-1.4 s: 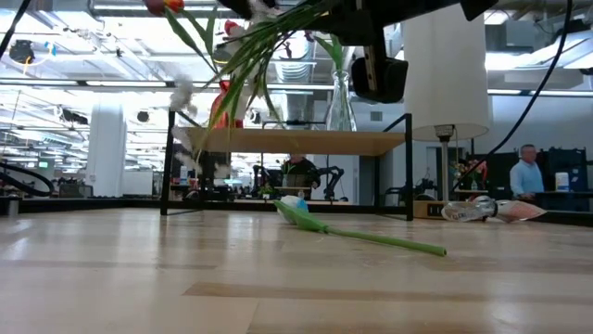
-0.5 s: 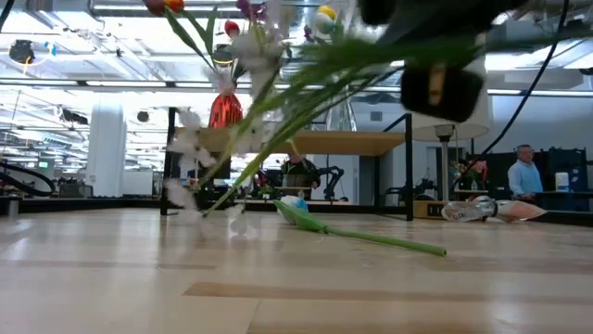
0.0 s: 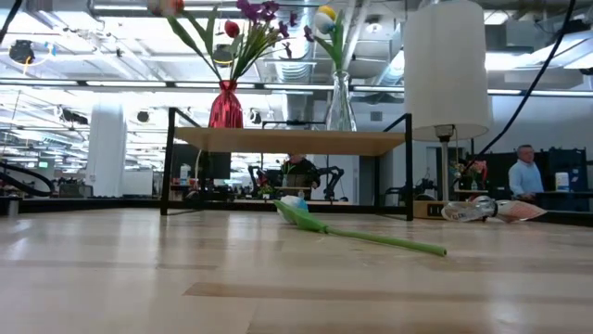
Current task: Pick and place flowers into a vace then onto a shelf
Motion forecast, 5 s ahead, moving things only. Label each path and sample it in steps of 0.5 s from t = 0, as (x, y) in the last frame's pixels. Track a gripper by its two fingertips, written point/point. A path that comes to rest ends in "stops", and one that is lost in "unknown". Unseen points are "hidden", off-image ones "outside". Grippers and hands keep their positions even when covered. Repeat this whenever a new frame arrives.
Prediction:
white blossom sprig with green leaves: hidden hidden hidden (345, 7) (346, 13) (345, 16) (345, 19) (345, 24) (345, 28) (347, 33) (349, 36)
robot's left gripper: outside (118, 19)/(100, 3) (115, 59)/(95, 50) (137, 44)/(118, 35) (142, 42)/(124, 33) stops
robot's right gripper: outside outside outside outside (338, 1)/(338, 1) (339, 4)/(339, 4) (338, 4)/(338, 4) (341, 6)/(341, 6) (342, 19)/(342, 19) (343, 25)/(343, 25) (342, 27)/(346, 27)

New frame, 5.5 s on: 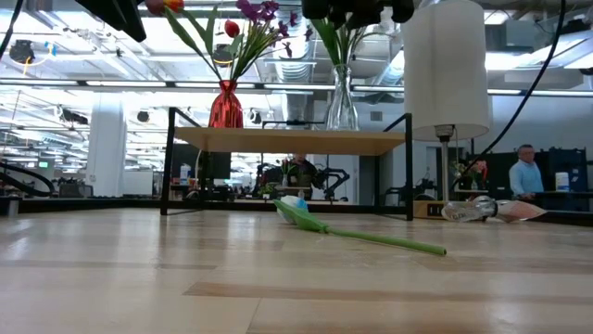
blue and white tulip: (332, 225) (332, 225) (332, 225) (332, 225) (332, 225) (332, 225) (332, 225) (332, 225) (333, 225) (332, 222) (303, 196)
robot's left gripper: (143, 41)/(126, 31) (143, 41)/(126, 31) (143, 41)/(126, 31) (136, 40)/(114, 29) (122, 38)/(93, 25) (116, 43)/(87, 29) (116, 43)/(88, 29) (120, 43)/(94, 30) (121, 43)/(95, 30) (123, 43)/(98, 31) (114, 65)/(92, 56)
robot's right gripper: (336, 25)/(346, 26) (337, 17)/(360, 18) outside outside (337, 40)/(343, 51) (330, 139)/(342, 150) (302, 160)/(334, 182) (302, 193)/(328, 205) (307, 221)/(330, 229) (317, 227)/(324, 229) (287, 195)/(287, 195)

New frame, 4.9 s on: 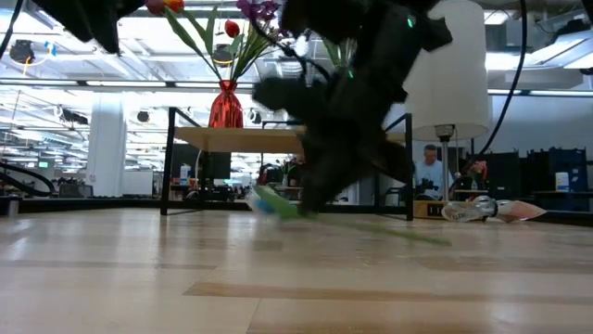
blue and white tulip: (313, 214) (260, 124) (246, 83) (231, 42) (215, 25) (210, 23) (200, 22) (206, 13) (209, 19) (206, 32) (207, 41)
robot's left gripper: (118, 52)/(94, 42) (108, 94)/(89, 78) (172, 43)/(163, 11) (207, 20)/outside (218, 30)/(213, 1) (225, 17)/outside (224, 7)/(223, 5) outside (221, 2)/(221, 1) (218, 15)/(218, 14) (219, 27)/(219, 25)
robot's right gripper: (305, 215)/(305, 215) (252, 123)/(252, 123) (251, 27)/(251, 27) (233, 25)/(233, 25) (215, 24)/(215, 24) (213, 19)/(213, 19) (204, 15)/(208, 18) outside/(161, 4) outside outside outside

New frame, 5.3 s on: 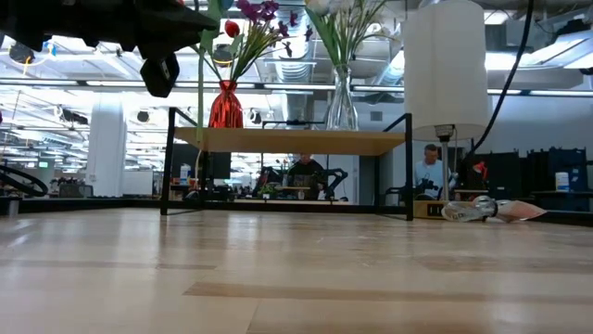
blue and white tulip: (208, 45) (210, 46) (225, 26) (237, 30) (238, 27) (238, 25) (241, 26) (240, 26) (262, 26) (275, 23) (301, 17)
robot's left gripper: (220, 29)/(220, 27) (221, 24)/(221, 23) outside outside outside outside outside outside outside outside outside
robot's right gripper: outside outside outside outside outside outside/(249, 1) outside/(241, 2) (236, 0)/(238, 1) (258, 0)/(259, 1) outside outside

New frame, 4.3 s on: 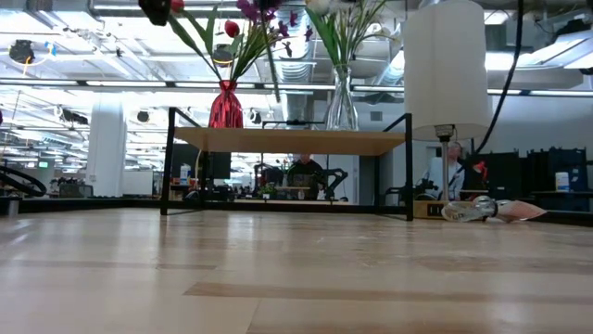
blue and white tulip: (265, 26) (291, 19) (317, 13) (338, 7) (341, 7) (344, 7) (336, 9) (337, 11) (338, 11) (337, 22) (336, 26)
robot's left gripper: outside outside outside (198, 5)/outside (199, 6)/outside (198, 9)/outside (198, 13)/outside (198, 15)/outside stops
robot's right gripper: (261, 5)/(261, 5) outside outside (334, 3)/(334, 3) outside outside outside outside (335, 3)/(336, 3) (338, 13)/(338, 13) (331, 12)/(340, 12)

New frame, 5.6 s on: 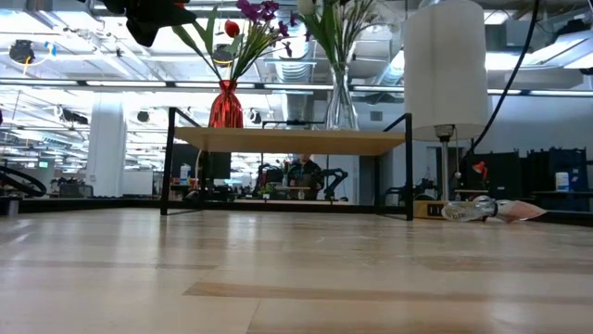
robot's left gripper: (197, 17)/(192, 0) (197, 17)/(192, 0) (197, 17)/(193, 0) (198, 22)/(195, 6) (195, 30)/(193, 14) (176, 9)/outside outside outside outside outside outside
robot's right gripper: outside/(340, 1) outside outside outside outside outside outside outside outside outside outside

